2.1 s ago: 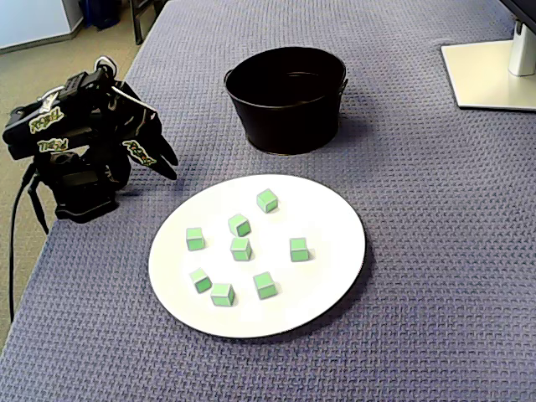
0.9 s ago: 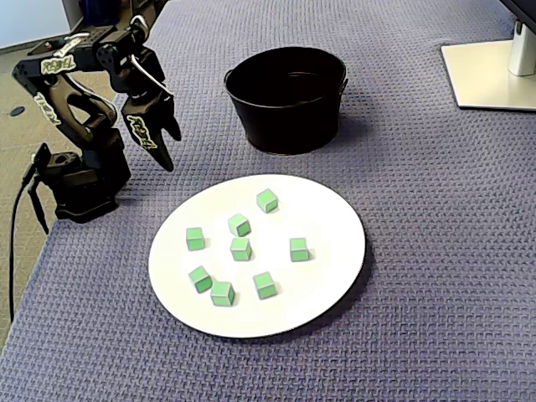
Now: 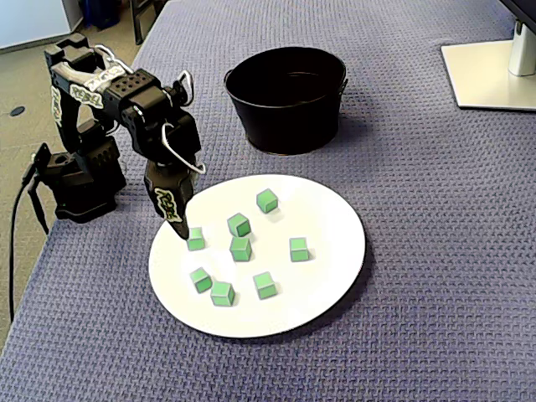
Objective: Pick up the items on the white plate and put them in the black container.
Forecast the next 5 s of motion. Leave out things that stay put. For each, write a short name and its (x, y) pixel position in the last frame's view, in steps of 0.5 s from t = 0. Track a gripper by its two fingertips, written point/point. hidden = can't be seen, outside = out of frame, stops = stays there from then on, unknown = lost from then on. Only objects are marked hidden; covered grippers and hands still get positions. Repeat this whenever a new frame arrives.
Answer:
small green cube: (195, 239) (195, 241) (195, 243) (197, 230) (209, 153) (218, 92) hidden (277, 44) hidden hidden hidden
gripper: (190, 242)/(198, 218) (193, 260)/(200, 240) (193, 266)/(200, 247) (191, 265)/(193, 262) (201, 247)/(203, 245) (223, 54)/(225, 52) outside (290, 67)/(290, 65) (289, 92)/(287, 78) (300, 43)/(298, 22) (260, 107)/(264, 98)

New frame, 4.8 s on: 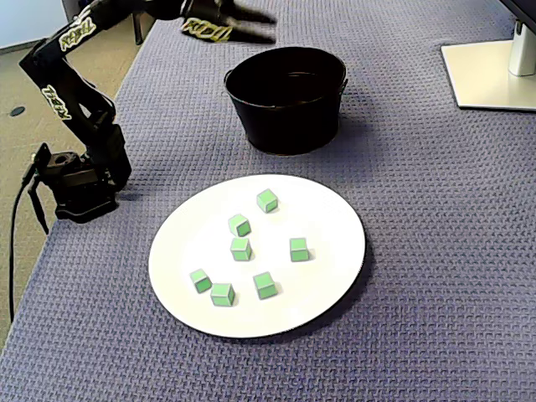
small green cube: (240, 225) (240, 225) (240, 225) (240, 225) (240, 225) (240, 229) (266, 214) hidden hidden hidden hidden
gripper: (277, 47)/(282, 32) (236, 165)/(235, 155) (241, 222)/(239, 206) (255, 234)/(253, 217) (251, 243)/(250, 228) (249, 243)/(249, 239) (267, 230)/(268, 229) (270, 9)/(271, 6) outside (282, 78)/(283, 76) (266, 77)/(273, 63)

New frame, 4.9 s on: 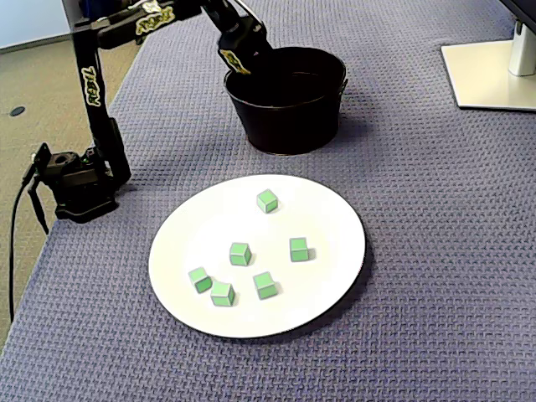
small green cube: (267, 201) (267, 201) (267, 201) (267, 201) (267, 201) (268, 204) (270, 210) (273, 206) (277, 195) hidden (272, 40)
gripper: (271, 86)/(277, 75) (258, 76)/(267, 55) (242, 169)/(247, 146) (262, 202)/(265, 175) (274, 218)/(276, 190) (274, 229)/(275, 205) (275, 230)/(275, 218) (275, 227)/(275, 225) (299, 157)/(301, 155) outside (274, 50)/(275, 48)

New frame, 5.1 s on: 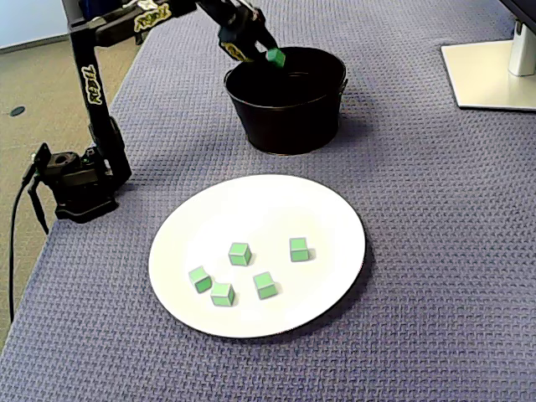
small green cube: (276, 58) (295, 103) stops
small green cube: (200, 281) (200, 281) (200, 281) (200, 281) (200, 281) (200, 281) (200, 281) (196, 281) (191, 281) (193, 264) (224, 177)
gripper: (276, 67)/(277, 64) (260, 74)/(270, 54) (195, 108)/(231, 84) (151, 230)/(187, 224) (155, 278)/(191, 271) (164, 287)/(198, 280) (178, 297)/(209, 290) (179, 297)/(197, 293) (181, 299)/(188, 297) (177, 291)/(181, 290) (207, 149)/(210, 147)

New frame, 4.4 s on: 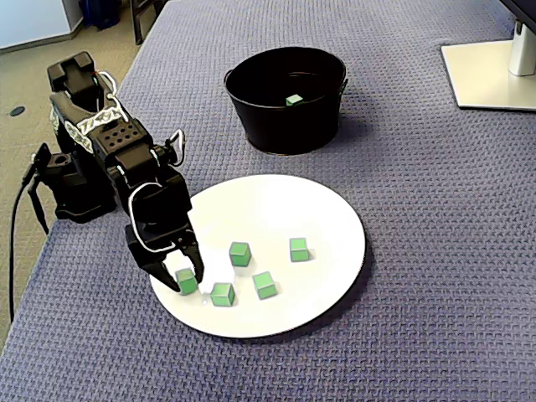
small green cube: (187, 281) (218, 194) (249, 107) (277, 51) (287, 106) (279, 106) stops
gripper: (179, 294)/(182, 293) (194, 204)/(198, 203) outside (279, 69)/(280, 66) (273, 73)/(284, 46) (218, 87)/(252, 53) (218, 196)/(258, 210) (206, 225)/(247, 236) (200, 250)/(238, 259) (207, 259)/(230, 264) (210, 260)/(213, 261)

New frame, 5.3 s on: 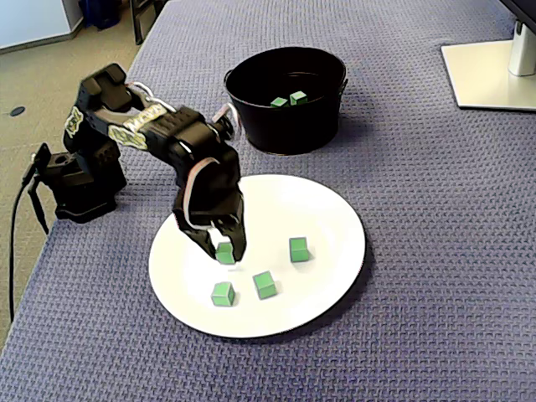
small green cube: (225, 253) hidden hidden (269, 72) hidden hidden hidden hidden hidden hidden hidden
gripper: (212, 258)/(215, 259) (177, 93)/(179, 89) outside (280, 66)/(279, 65) (280, 74)/(275, 61) (253, 74)/(265, 55) (157, 215)/(180, 199) (164, 297)/(189, 272) (199, 313)/(224, 287) (207, 311)/(228, 284) (215, 311)/(237, 285)

